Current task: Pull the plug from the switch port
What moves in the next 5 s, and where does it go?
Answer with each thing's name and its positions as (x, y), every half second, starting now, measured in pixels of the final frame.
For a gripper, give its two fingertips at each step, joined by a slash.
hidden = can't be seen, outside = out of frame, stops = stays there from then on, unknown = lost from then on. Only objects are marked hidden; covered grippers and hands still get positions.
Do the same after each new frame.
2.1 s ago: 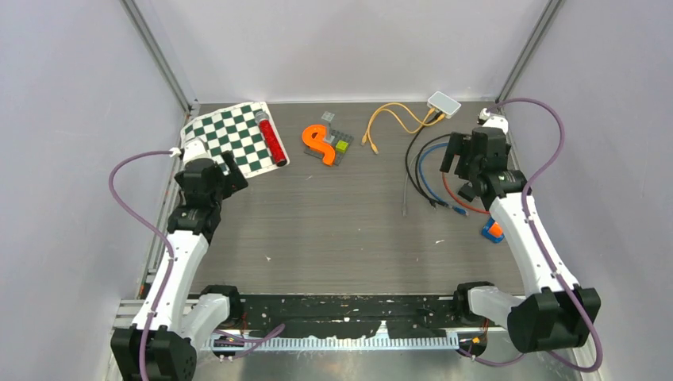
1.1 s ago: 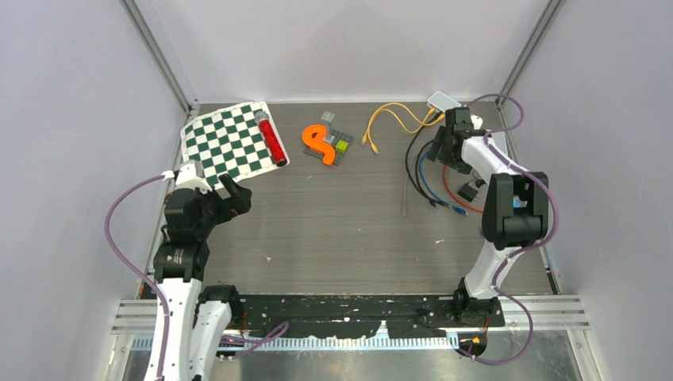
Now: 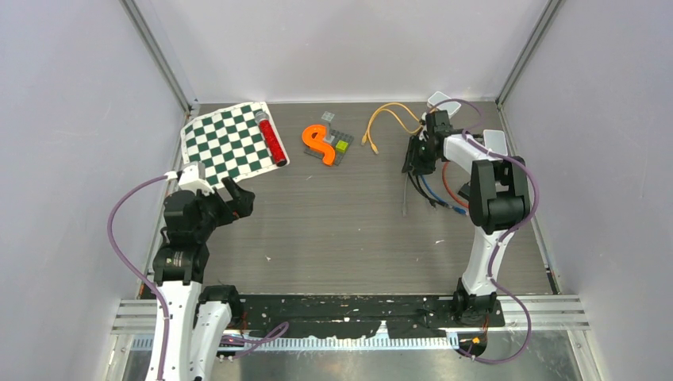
white network switch with red, blue, grey and black cables: (495, 143) (495, 143) (495, 143) (495, 143) (495, 143) (495, 143) (495, 143) (495, 144) (492, 147) (488, 150) (469, 156)
white network switch with yellow and black cables: (444, 104) (444, 104) (444, 105) (444, 107) (443, 110) (443, 109) (443, 109) (443, 109) (443, 109) (443, 109) (440, 120)
pair of yellow cables: (396, 122) (396, 122) (396, 122) (394, 122) (391, 121) (391, 121) (391, 121) (391, 121) (391, 121) (391, 121) (387, 132)
black cable: (415, 160) (415, 160) (412, 159) (403, 158) (395, 156) (395, 156) (395, 156) (396, 156) (397, 156) (398, 157) (393, 170)
black cable: (435, 162) (435, 162) (435, 162) (432, 163) (432, 163) (432, 163) (432, 163) (432, 164) (431, 172) (429, 180) (417, 195)
grey cable: (424, 166) (424, 166) (424, 166) (424, 166) (424, 166) (424, 166) (424, 166) (424, 168) (425, 178) (427, 187) (415, 203)
blue cable: (441, 175) (441, 175) (441, 175) (441, 175) (441, 175) (441, 175) (441, 175) (440, 176) (437, 183) (434, 190) (422, 205)
red cable: (467, 187) (467, 187) (467, 187) (467, 187) (467, 187) (467, 187) (467, 187) (467, 188) (466, 190) (465, 192) (459, 200)
robot's left gripper: (224, 202)/(253, 193) (228, 207)/(256, 198) (230, 209)/(257, 200) (231, 210)/(258, 201) (231, 214)/(259, 204) (231, 216)/(259, 207) (231, 216)/(259, 207) (231, 216)/(259, 207) (231, 216)/(259, 207) (236, 217)/(263, 208) (241, 218)/(268, 210)
robot's right gripper: (403, 171)/(412, 174) (406, 175)/(410, 176) (409, 175)/(409, 175) (391, 164)/(392, 164) (376, 165)/(378, 166) (390, 147)/(405, 154) (414, 167)/(431, 175) (409, 168)/(426, 174) (415, 174)/(420, 175) (415, 193)/(418, 193) (394, 218)/(398, 218)

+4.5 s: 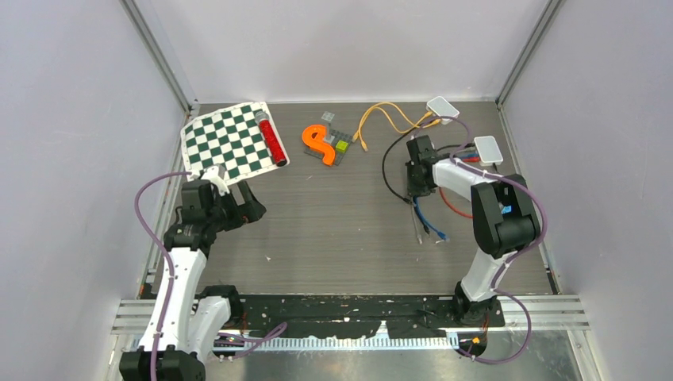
white network switch with red, blue, grey and black cables: (488, 150) (467, 156) (445, 162) hidden (441, 163) stops
white network switch with yellow and black cables: (443, 109) (439, 121) (436, 132) (435, 135) (435, 135) (435, 135) (435, 135) (440, 132) hidden hidden (442, 130)
pair of yellow cables: (391, 121) (386, 133) (382, 146) (381, 148) (381, 148) (381, 148) (381, 142) (384, 124) (385, 118) stops
black cable: (399, 157) (393, 171) (387, 186) (386, 189) (386, 189) (386, 189) (384, 181) (383, 166) stops
black cable: (429, 181) (415, 197) (402, 212) stops
grey cable: (427, 188) (414, 205) (401, 222) stops
blue cable: (433, 190) (421, 207) (409, 223) stops
red cable: (465, 193) (459, 201) (452, 210) stops
robot's left gripper: (237, 217)/(264, 208) (242, 218)/(269, 210) (252, 212)/(280, 208) (265, 208)/(292, 208) (265, 207)/(293, 208) (264, 208)/(292, 209) (262, 209)/(291, 210) (261, 209)/(289, 210) (261, 209)/(289, 210) (257, 208)/(286, 208) (247, 207)/(278, 206)
robot's right gripper: (412, 196)/(416, 196) (393, 222)/(396, 221) (387, 225)/(412, 220) (402, 185)/(422, 191) (379, 174)/(394, 180) (377, 167)/(393, 173) (378, 151)/(395, 157) (374, 129)/(390, 137) (379, 129)/(395, 135) (359, 187)/(375, 188) (357, 199)/(373, 199)

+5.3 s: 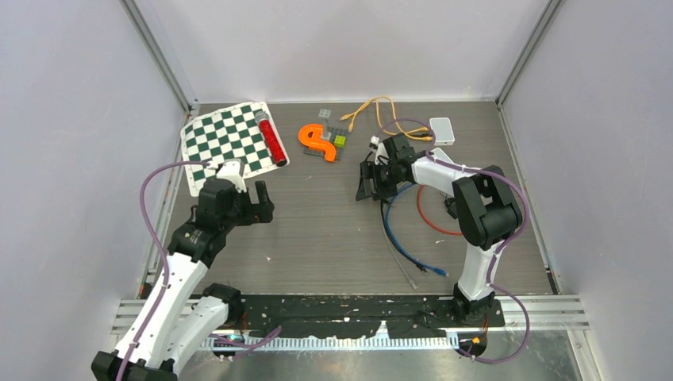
white network switch with red, blue, grey and black cables: (441, 163) (441, 163) (441, 163) (441, 163) hidden (441, 163) (441, 163) (441, 163) (437, 165) (405, 181) (384, 193)
black cable: (383, 162) (383, 162) (382, 160) (375, 156) (365, 146) (370, 149) stops
black cable: (399, 216) (399, 216) (399, 216) (399, 216) (399, 216) (399, 216) (399, 216) (399, 216) (398, 218) (381, 246) (371, 262)
grey cable: (399, 225) (399, 225) (399, 225) (399, 225) (399, 225) (399, 225) (399, 225) (399, 225) (397, 229) (388, 259) (383, 277)
blue cable: (406, 226) (406, 226) (406, 226) (406, 226) (406, 226) (406, 226) (406, 226) (406, 226) (405, 229) (396, 251) (390, 265)
red cable: (451, 212) (451, 212) (451, 212) (451, 212) (451, 212) (451, 212) (451, 212) (451, 212) (449, 213) (432, 228) (422, 239)
robot's left gripper: (241, 206)/(272, 204) (238, 205)/(270, 203) (238, 206)/(270, 204) (243, 208)/(274, 206) (247, 211)/(278, 209) (250, 211)/(280, 209) (254, 210)/(284, 209) (257, 211)/(286, 210) (258, 211)/(286, 210) (262, 211)/(291, 211) (268, 203)/(296, 205)
robot's right gripper: (357, 199)/(373, 199) (361, 193)/(377, 194) (363, 185)/(379, 186) (356, 188)/(367, 189) (323, 156)/(335, 158) (332, 157)/(349, 162) (395, 169)/(418, 177) (393, 193)/(417, 198) (384, 203)/(395, 203) (371, 236)/(375, 235) (365, 269)/(380, 257)

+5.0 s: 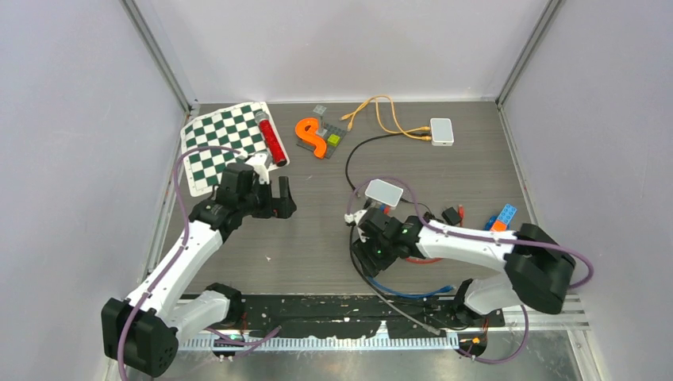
white network switch with red, blue, grey and black cables: (384, 193) (384, 193) (384, 193) (384, 193) (385, 193) (377, 202) (365, 217) stops
black cable: (371, 262) (371, 262) (371, 262) (371, 262) (371, 262) (370, 269) (369, 282) stops
grey cable: (383, 277) (383, 277) (383, 277) (383, 277) (383, 277) (385, 285) (387, 295) stops
blue cable: (390, 265) (390, 265) (390, 265) (390, 265) (390, 265) (391, 272) (392, 281) stops
red cable: (422, 239) (422, 239) (422, 239) (422, 239) (422, 239) (422, 244) (418, 251) stops
robot's left gripper: (267, 204)/(295, 206) (297, 185)/(324, 190) (367, 164)/(388, 172) (366, 181)/(388, 186) (367, 191)/(387, 195) (360, 204)/(376, 206) (346, 225)/(362, 227) (335, 219)/(357, 225) (319, 199)/(345, 209) (317, 204)/(344, 214) (324, 203)/(350, 213)
robot's right gripper: (366, 273)/(377, 263) (394, 193)/(418, 193) (399, 182)/(417, 190) (399, 183)/(416, 191) (392, 185)/(405, 193) (381, 195)/(395, 200) (365, 211)/(379, 213) (374, 196)/(395, 194) (432, 197)/(459, 209) (439, 205)/(466, 220) (449, 216)/(475, 234)

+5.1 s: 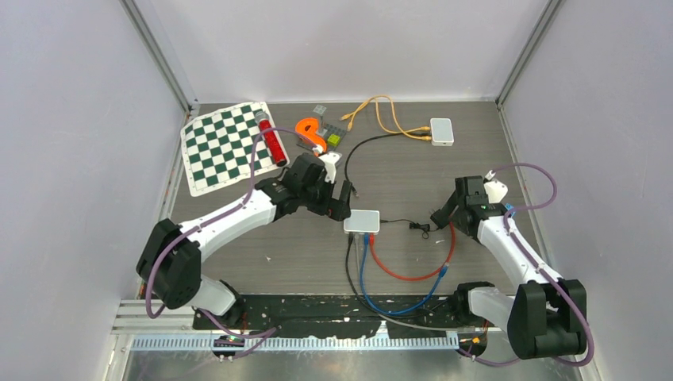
robot's left gripper: (324, 203)/(350, 213) (340, 190)/(362, 206) (345, 200)/(361, 223) (338, 169)/(359, 193) (343, 192)/(353, 220) (354, 201)/(358, 229) (355, 207)/(357, 234) (355, 210)/(357, 232) (350, 217)/(355, 237) (343, 203)/(353, 232) (322, 179)/(342, 202)
robot's right gripper: (450, 217)/(475, 234) (436, 210)/(464, 224) (416, 209)/(440, 219) (410, 195)/(431, 206) (404, 205)/(421, 218) (402, 208)/(420, 221) (401, 210)/(419, 224) (400, 210)/(418, 223) (395, 213)/(411, 226) (400, 207)/(417, 220) (397, 212)/(416, 224)

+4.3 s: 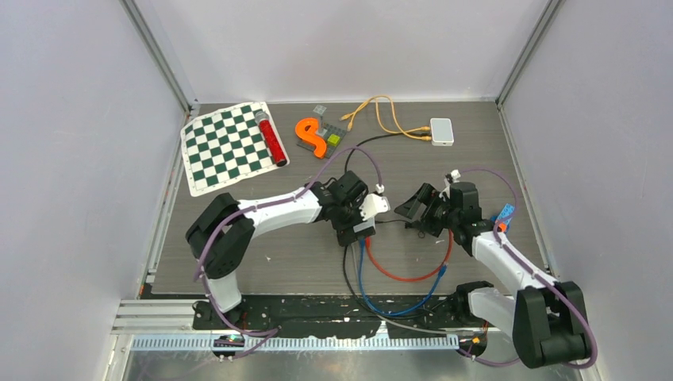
robot's left gripper: (345, 212)/(353, 240) (327, 176)/(345, 201) (325, 185)/(342, 211) (337, 194)/(341, 222) (345, 205)/(346, 234) (350, 201)/(352, 230) (351, 207)/(354, 234) stops
robot's right gripper: (396, 210)/(413, 223) (401, 208)/(419, 221) (383, 217)/(403, 228) (383, 223)/(403, 235) (381, 220)/(400, 232) (382, 220)/(399, 233) (386, 221)/(398, 234) (385, 223)/(393, 234) (378, 218)/(382, 229) (373, 214)/(374, 220) (374, 217)/(374, 218)

